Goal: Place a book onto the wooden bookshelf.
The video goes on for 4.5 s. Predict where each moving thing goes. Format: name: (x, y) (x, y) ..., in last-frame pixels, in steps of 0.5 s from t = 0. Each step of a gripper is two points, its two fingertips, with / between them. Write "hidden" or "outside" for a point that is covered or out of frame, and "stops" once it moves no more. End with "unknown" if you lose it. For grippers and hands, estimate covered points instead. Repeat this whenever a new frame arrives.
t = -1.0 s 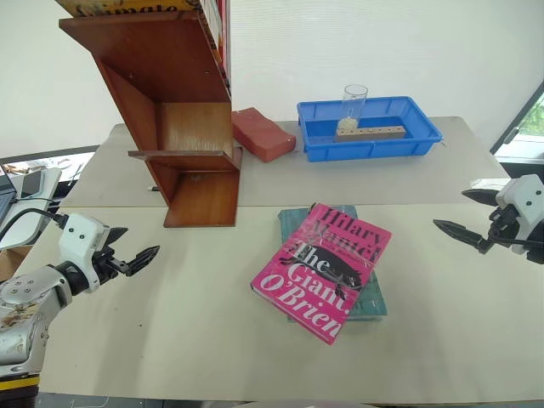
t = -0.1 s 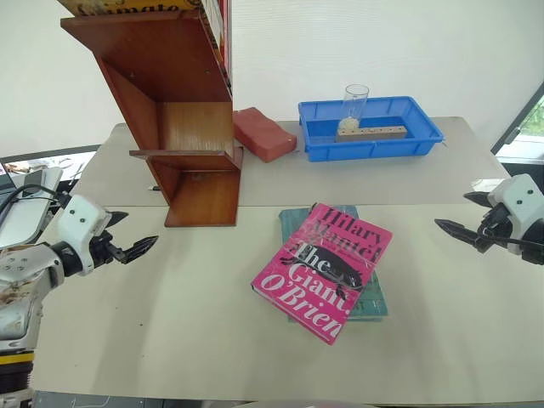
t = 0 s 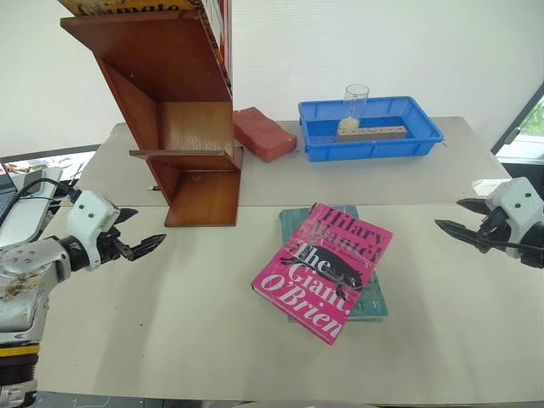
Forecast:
pink hardcover book: (322, 269) (322, 269) (315, 267) (304, 269) (331, 146) (300, 92) (193, 130) (187, 137) stops
left gripper: (139, 211)/(167, 235) (247, 237)/(237, 235) (285, 249)/(280, 251) (291, 251)/(287, 254) (294, 144)/(300, 162) (272, 87)/(276, 107) (200, 120)/(205, 139) (183, 105)/(197, 146) (145, 130)/(167, 184) (111, 203)/(137, 241)
right gripper: (456, 201)/(435, 221) (422, 252)/(423, 253) (368, 248)/(370, 251) (349, 241)/(351, 244) (379, 207)/(381, 209) (391, 173)/(393, 175) (367, 156)/(368, 158) (370, 156)/(371, 158) (399, 172)/(396, 188) (434, 195)/(426, 230)

